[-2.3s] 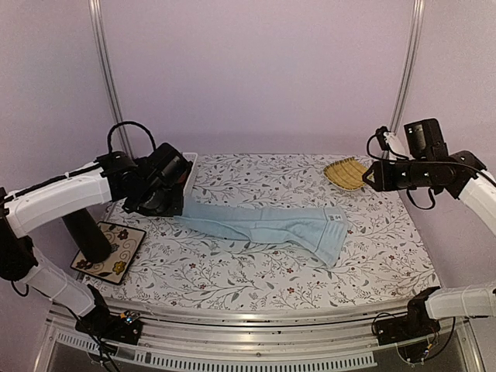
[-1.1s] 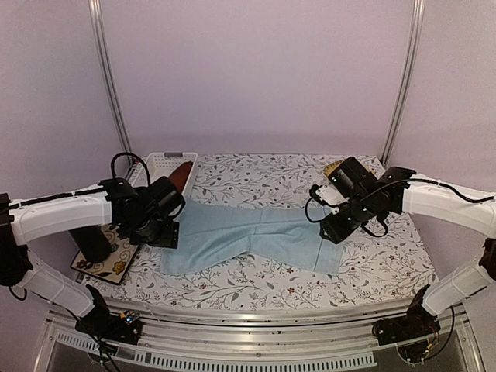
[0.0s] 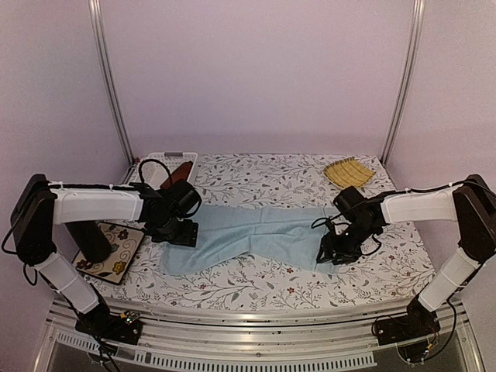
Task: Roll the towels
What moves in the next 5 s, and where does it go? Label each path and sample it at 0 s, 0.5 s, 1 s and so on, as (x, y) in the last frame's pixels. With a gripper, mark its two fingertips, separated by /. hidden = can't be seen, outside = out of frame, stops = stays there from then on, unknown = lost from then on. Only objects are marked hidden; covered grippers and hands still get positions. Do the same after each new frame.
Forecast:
light blue towel: (254, 236) (258, 240) (270, 245) stops
robot's left gripper: (168, 237)/(193, 240) (163, 230)/(188, 232) (164, 227)/(189, 230) (187, 198)/(215, 201) (183, 206)/(208, 209) (188, 191)/(213, 193) (179, 190)/(203, 190) (178, 192)/(199, 192) (178, 202)/(194, 203) (183, 206)/(195, 206) (186, 206)/(195, 206)
robot's right gripper: (318, 261)/(334, 262) (336, 256)/(352, 262) (352, 248)/(368, 255) (338, 204)/(355, 210) (332, 206)/(348, 211) (331, 211)/(347, 215) (336, 203)/(352, 208) (344, 200)/(357, 203) (343, 205)/(355, 208) stops

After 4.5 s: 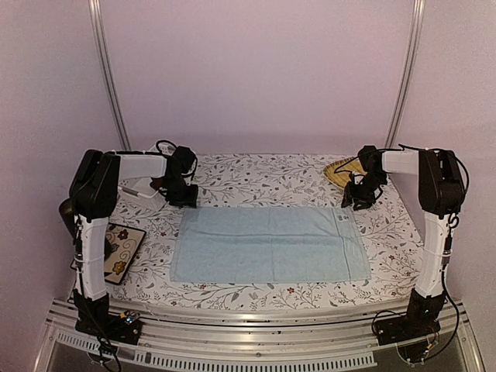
robot's left gripper: (183, 206)/(195, 206) (186, 206)/(195, 206) (180, 206)/(189, 205) (187, 207)/(193, 206) (190, 207)/(190, 207) (189, 204)/(189, 204) (190, 203)/(190, 203) (188, 190)/(188, 190) (182, 198)/(182, 198) (174, 201)/(186, 199) (182, 205)/(195, 202)
robot's right gripper: (342, 206)/(354, 208) (341, 205)/(353, 208) (340, 206)/(352, 208) (345, 205)/(356, 208) (345, 204)/(357, 207) (343, 204)/(352, 207) (346, 206)/(346, 206) (349, 195)/(349, 195) (353, 202)/(353, 202) (356, 208)/(356, 208) (359, 217)/(359, 217)

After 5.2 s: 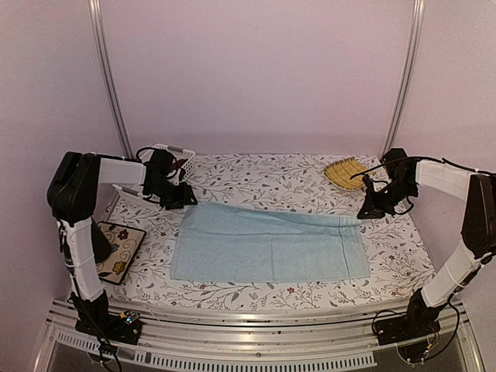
light blue towel: (269, 245) (269, 245) (269, 246) (268, 248) (268, 253) (269, 258) stops
robot's left gripper: (184, 206)/(197, 203) (190, 207)/(197, 205) (193, 208)/(194, 208) (187, 195)/(187, 195) (183, 212)/(183, 212) (176, 233)/(176, 233) (175, 248)/(175, 248) (170, 257)/(179, 256) (166, 246)/(181, 243) (163, 248)/(181, 246) (167, 246)/(181, 243)
robot's right gripper: (359, 217)/(359, 217) (359, 217)/(360, 217) (359, 217)/(360, 217) (359, 216)/(359, 216) (364, 223)/(364, 223) (367, 243)/(367, 243) (371, 254)/(371, 254) (368, 256)/(376, 260) (365, 236)/(377, 241) (359, 233)/(371, 238) (358, 234)/(367, 238)

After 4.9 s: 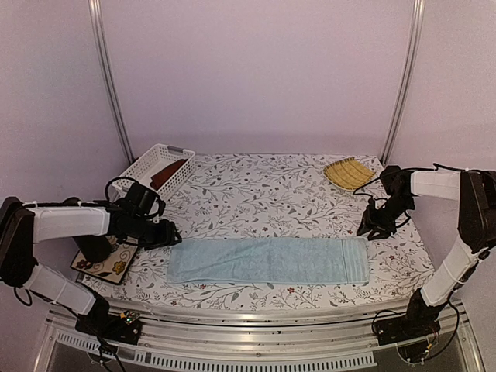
light blue towel: (269, 260) (269, 260) (269, 260) (270, 256) (271, 251) (269, 242) stops
robot's left gripper: (166, 243)/(181, 240) (168, 245)/(181, 242) (167, 246)/(180, 244) (169, 249)/(180, 249) (171, 240)/(183, 240) (169, 232)/(182, 232) (158, 215)/(185, 213) (164, 246)/(183, 239) (171, 251)/(186, 242) (168, 257)/(183, 244) (171, 268)/(183, 252)
robot's right gripper: (358, 234)/(368, 238) (358, 239)/(366, 242) (361, 242)/(363, 243) (362, 240)/(363, 240) (360, 229)/(360, 229) (355, 219)/(360, 221) (351, 187)/(365, 191) (350, 184)/(364, 187) (344, 187)/(357, 190) (284, 212)/(296, 204) (278, 213)/(290, 203)

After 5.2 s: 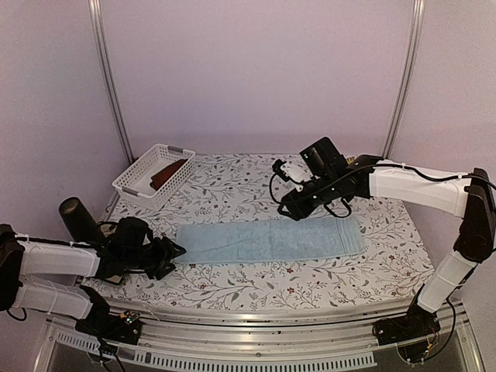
robot's left gripper: (175, 266)/(185, 251) (176, 262)/(180, 256) (176, 259)/(177, 258) (175, 249)/(175, 249) (181, 240)/(181, 239) (168, 257)/(181, 247) (181, 240)/(198, 230) (186, 240)/(203, 231) stops
robot's right gripper: (279, 211)/(291, 202) (282, 212)/(294, 202) (284, 215)/(295, 204) (286, 217)/(297, 206) (298, 220)/(309, 211) (313, 215)/(328, 210) (347, 225)/(364, 230) (352, 235)/(366, 242) (354, 233)/(360, 237) (357, 236)/(357, 236) (365, 226)/(366, 226)

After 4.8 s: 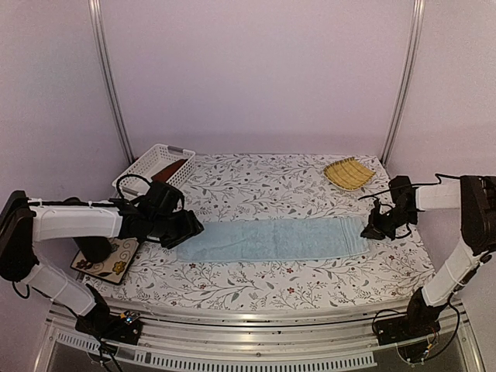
light blue towel: (273, 239) (275, 238) (278, 237) (275, 237) (265, 238) (261, 239) (258, 239) (256, 239) stops
robot's left gripper: (185, 237)/(203, 228) (185, 236)/(202, 226) (180, 237)/(197, 228) (177, 237)/(195, 227) (159, 232)/(183, 216) (148, 230)/(172, 214) (146, 231)/(170, 215) (145, 232)/(168, 216) (144, 233)/(168, 217) (144, 235)/(168, 219) (145, 237)/(169, 221)
robot's right gripper: (363, 235)/(363, 235) (377, 227)/(377, 227) (373, 210)/(373, 210) (318, 209)/(318, 209) (273, 214)/(273, 214) (249, 222)/(249, 222) (235, 218)/(236, 218) (229, 232)/(230, 232) (220, 231)/(220, 231) (216, 239)/(217, 240) (216, 236)/(217, 236)

